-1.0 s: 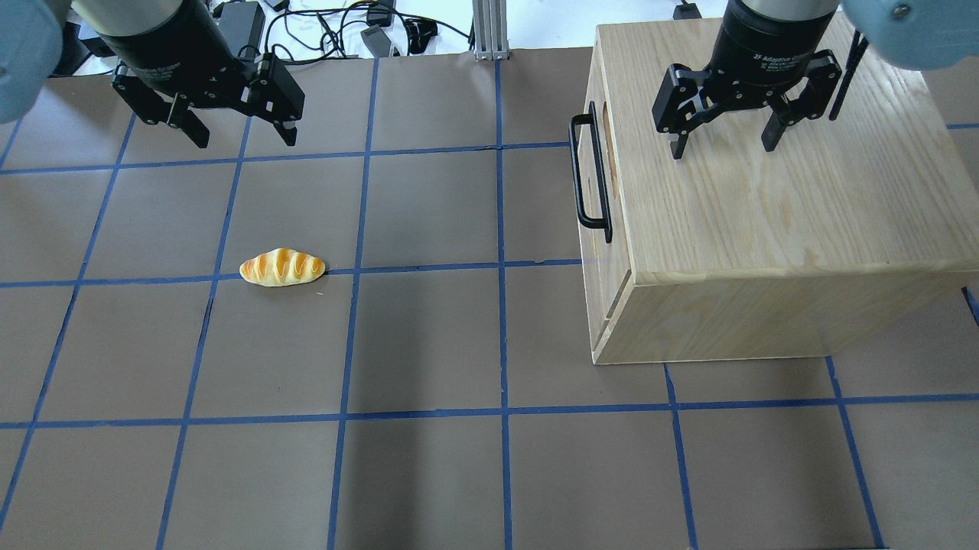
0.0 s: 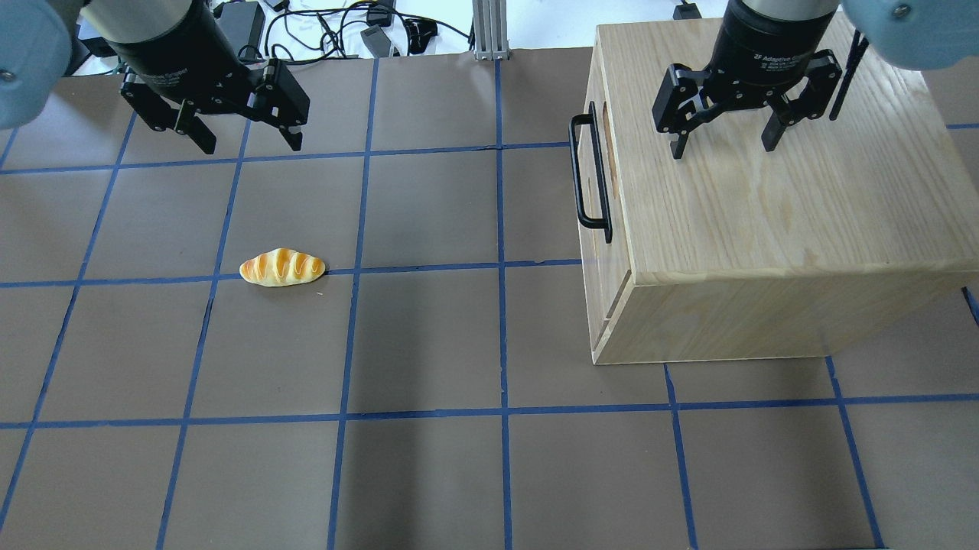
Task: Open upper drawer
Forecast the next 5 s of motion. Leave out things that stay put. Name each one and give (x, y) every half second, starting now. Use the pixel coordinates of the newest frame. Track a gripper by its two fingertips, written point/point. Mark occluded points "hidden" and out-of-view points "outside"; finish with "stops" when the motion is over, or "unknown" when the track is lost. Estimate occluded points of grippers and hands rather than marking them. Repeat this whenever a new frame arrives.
robot's left gripper: (216, 147)/(296, 145) (224, 147)/(303, 143) (256, 148)/(332, 138) (395, 132)/(459, 105) (500, 167)/(561, 137) (520, 194)/(580, 165) (525, 196)/(585, 166) (527, 199)/(587, 170) (532, 202)/(591, 175) (530, 204)/(589, 177) (515, 202)/(574, 180)

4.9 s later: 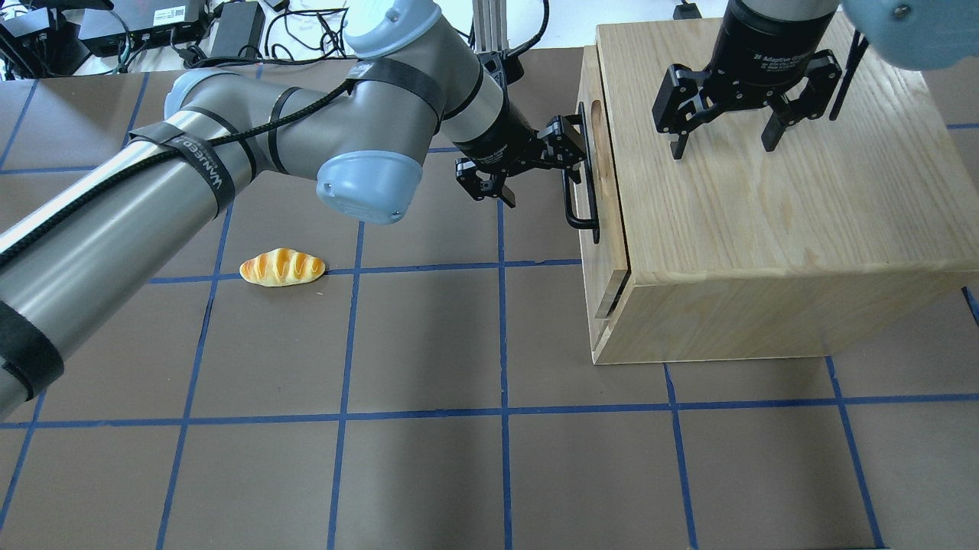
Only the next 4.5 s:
upper wooden drawer with black handle: (722, 180) (708, 180) (685, 181) (660, 182) (641, 182) (623, 183) (606, 184) (588, 185) (580, 185) (580, 185)
robot's left gripper: (516, 202)/(575, 180) (500, 195)/(561, 177) (482, 189)/(542, 171) (456, 184)/(514, 165) (431, 181)/(489, 162) (417, 191)/(476, 173) (399, 192)/(457, 175) (382, 189)/(440, 172) (365, 186)/(423, 168) (274, 173)/(345, 161)

